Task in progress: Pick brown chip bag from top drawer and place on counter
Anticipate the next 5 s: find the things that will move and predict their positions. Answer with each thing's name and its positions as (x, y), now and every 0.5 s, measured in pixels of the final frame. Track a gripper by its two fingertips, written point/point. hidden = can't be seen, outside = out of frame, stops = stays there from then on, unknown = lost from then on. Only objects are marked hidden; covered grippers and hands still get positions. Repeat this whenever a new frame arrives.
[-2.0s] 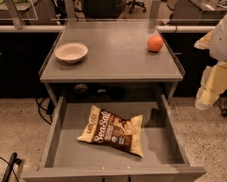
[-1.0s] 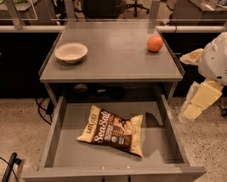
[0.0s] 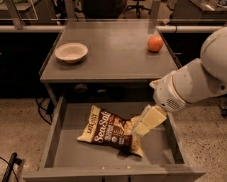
robot gripper: (135, 135)/(150, 84) (135, 134)/(150, 84) (128, 137)/(147, 90) (119, 141)/(143, 98) (115, 139)/(142, 99) (108, 125)/(137, 94) (108, 112)/(139, 89) (111, 112)/(141, 88) (110, 112)/(140, 88) (111, 116)/(140, 87) (114, 121)/(142, 87)

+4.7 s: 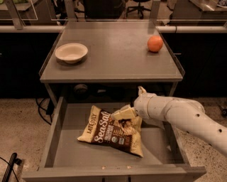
brown chip bag: (113, 131) (113, 131) (113, 131) (113, 131) (113, 131) (113, 131) (113, 131) (113, 130) (113, 129) (114, 128) (114, 125)
robot gripper: (111, 117)/(140, 87) (115, 123)/(143, 88) (117, 128)/(142, 91) (117, 133)/(138, 96) (115, 139)/(135, 101) (113, 143)/(133, 106) (109, 147)/(128, 109) (109, 144)/(128, 110) (111, 137)/(123, 116) (112, 133)/(120, 120) (113, 128)/(121, 118)

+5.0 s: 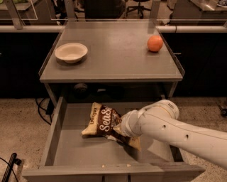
brown chip bag: (114, 125) (114, 125) (115, 122) (121, 109) (128, 97) (130, 86) (123, 76) (120, 53) (121, 33) (122, 34) (122, 35)
robot gripper: (113, 128)/(121, 118) (114, 127)/(121, 117) (116, 123)/(122, 114) (124, 110)/(132, 101) (132, 98)/(140, 88) (135, 87)/(144, 76) (128, 76)/(137, 64) (126, 53)/(135, 41) (126, 33)/(135, 21) (126, 34)/(134, 22) (125, 34)/(133, 23)

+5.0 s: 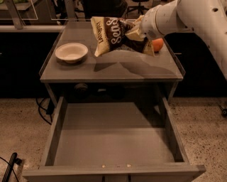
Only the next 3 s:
brown chip bag: (122, 35) (124, 41) (123, 48) (122, 53) stops
robot gripper: (125, 34)/(133, 23) (126, 40)/(134, 30) (125, 47)/(133, 37) (124, 54)/(132, 45) (123, 57)/(132, 47) (123, 59)/(132, 46) (120, 65)/(132, 44)

